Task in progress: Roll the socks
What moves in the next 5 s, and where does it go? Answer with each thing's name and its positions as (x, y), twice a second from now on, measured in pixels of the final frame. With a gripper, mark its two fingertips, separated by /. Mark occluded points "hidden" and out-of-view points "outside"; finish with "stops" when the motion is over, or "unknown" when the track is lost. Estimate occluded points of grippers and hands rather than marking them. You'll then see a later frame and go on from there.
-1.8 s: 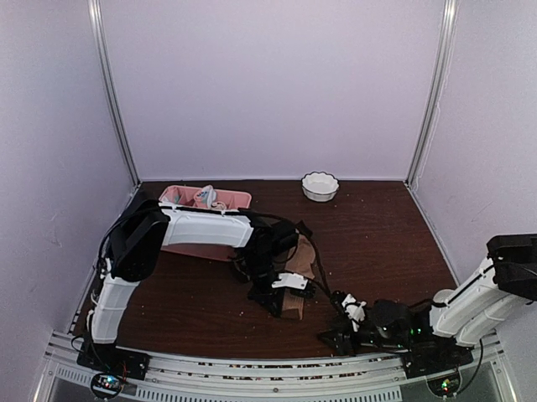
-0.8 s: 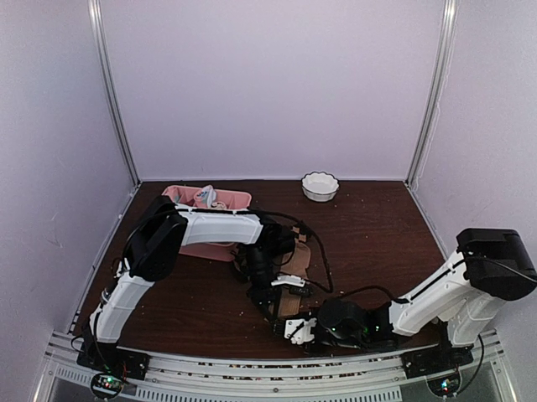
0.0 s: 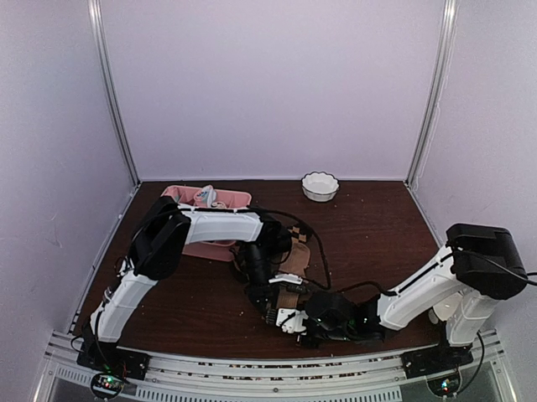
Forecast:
robot's left gripper: (270, 320)/(270, 320) (263, 271)/(256, 293) (243, 242)/(243, 268) (276, 296)/(263, 319) (281, 308)/(274, 320) (278, 314)/(277, 316) (280, 311)/(280, 311) (280, 316)/(280, 316) (275, 319)/(275, 319) (272, 316)/(272, 316) (273, 315)/(273, 315)
robot's right gripper: (282, 324)/(282, 322) (281, 327)/(281, 327) (285, 323)/(285, 323) (287, 320)/(287, 320) (288, 316)/(288, 316) (290, 316)/(290, 316) (303, 316)/(308, 315) (310, 322)/(328, 304) (322, 326)/(346, 302) (288, 326)/(295, 312) (280, 313)/(281, 311)

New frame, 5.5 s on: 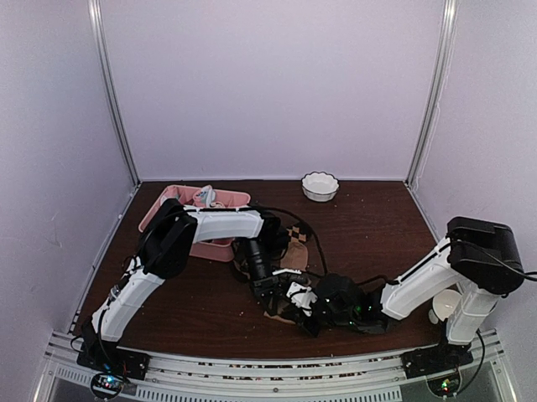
robot's left gripper: (273, 315)/(273, 315) (266, 294)/(265, 302) (268, 303)/(262, 314) (270, 310)/(264, 321) (269, 313)/(267, 317) (275, 310)/(274, 310) (274, 316)/(274, 316) (270, 319)/(270, 320) (270, 319)/(270, 320) (254, 305)/(253, 313) (277, 307)/(272, 316)
robot's right gripper: (283, 314)/(284, 312) (284, 315)/(284, 315) (283, 316)/(283, 316) (284, 317)/(284, 317) (286, 315)/(286, 315) (303, 308)/(306, 304) (306, 325)/(310, 317) (287, 324)/(290, 315) (290, 319)/(290, 319) stops

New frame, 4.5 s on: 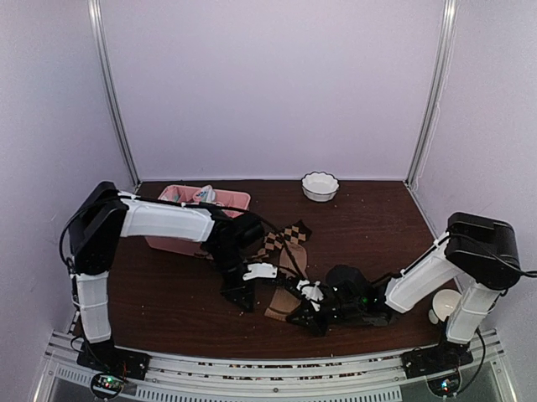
tan sock: (289, 283) (290, 283) (291, 283) (291, 283) (293, 283) (294, 283) (295, 283) (295, 283) (291, 288) (288, 294) (288, 295)
robot's left gripper: (253, 303)/(252, 311) (277, 309)/(272, 318) (274, 313)/(270, 321) (275, 308)/(270, 317) (276, 309)/(271, 318) (277, 307)/(270, 319) (277, 309)/(277, 310) (274, 312)/(274, 312) (272, 318)/(271, 319) (273, 326)/(273, 327) (273, 326)/(272, 327)
robot's right gripper: (288, 318)/(288, 318) (287, 320)/(287, 320) (287, 320)/(287, 320) (286, 320)/(286, 320) (285, 320)/(285, 320) (285, 321)/(285, 321) (288, 323)/(292, 318) (308, 327)/(326, 304) (323, 316)/(345, 296) (292, 340)/(300, 319) (278, 336)/(280, 325)

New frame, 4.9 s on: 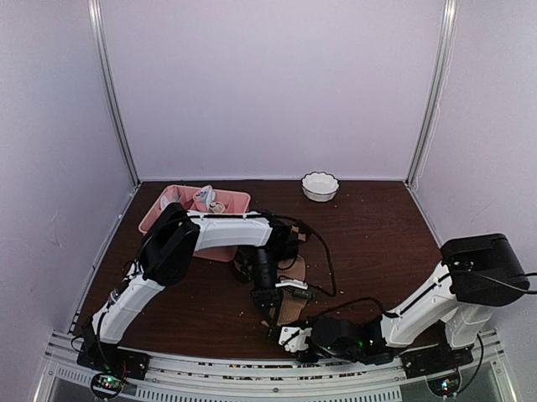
robot's left gripper: (273, 326)/(273, 327) (273, 326)/(272, 327) (272, 320)/(270, 323) (263, 263)/(257, 290) (269, 257)/(266, 287) (286, 305)/(277, 325) (283, 317)/(282, 320) (281, 324)/(281, 324) (277, 321)/(277, 321) stops
robot's right gripper: (279, 338)/(282, 327) (279, 332)/(282, 324) (282, 326)/(282, 326) (290, 323)/(290, 322) (290, 321)/(291, 321) (292, 321)/(292, 321) (292, 321)/(292, 321) (305, 320)/(310, 314) (309, 338)/(314, 326) (281, 339)/(283, 326) (282, 332)/(284, 320)

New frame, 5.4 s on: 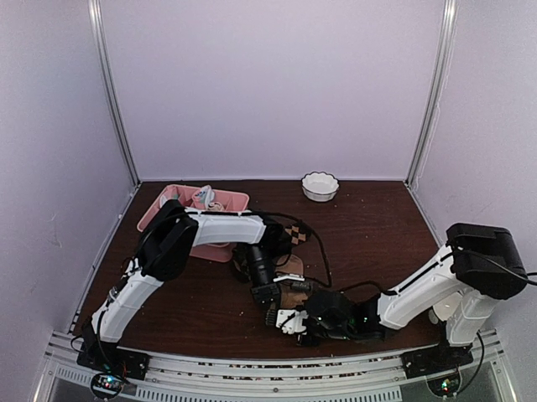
robot's left gripper: (275, 322)/(275, 323) (264, 305)/(257, 322) (257, 274)/(249, 301) (277, 285)/(267, 309) (277, 299)/(270, 313) (279, 309)/(269, 325) (272, 257)/(264, 289) (248, 221)/(252, 243) (282, 306)/(269, 324) (283, 306)/(272, 321) (283, 304)/(274, 318)
robot's right gripper: (281, 324)/(282, 319) (268, 326)/(269, 325) (276, 323)/(276, 323) (287, 313)/(287, 313) (290, 314)/(290, 314) (292, 315)/(292, 315) (293, 314)/(293, 314) (293, 314)/(293, 314) (288, 314)/(288, 314) stops

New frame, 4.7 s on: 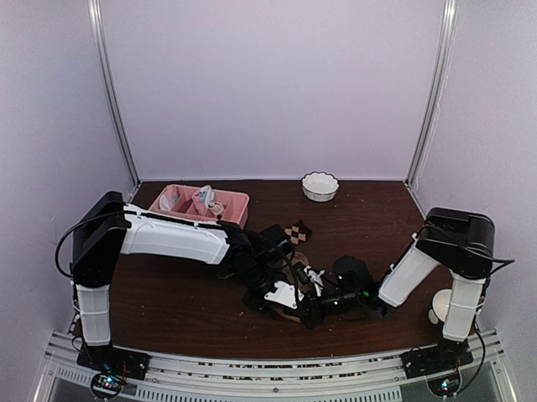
tan sock: (296, 288) (296, 288) (300, 289) (299, 292) (295, 295) (289, 298) (288, 299) (287, 299) (286, 299) (288, 294) (291, 292)
robot's left gripper: (285, 302)/(275, 318) (282, 306)/(273, 318) (288, 306)/(286, 310) (285, 310)/(284, 310) (267, 322)/(267, 322) (268, 321)/(268, 321) (268, 321)/(268, 322) (267, 322)/(267, 322) (265, 323)/(264, 324) (252, 305)/(246, 314) (269, 301)/(262, 313)
robot's right gripper: (287, 314)/(287, 314) (287, 314)/(287, 314) (292, 316)/(295, 313) (311, 315)/(315, 312) (329, 281)/(352, 272) (317, 331)/(337, 307) (280, 342)/(289, 318) (281, 333)/(283, 324) (280, 328)/(280, 327) (286, 324)/(287, 323) (289, 320)/(289, 319)

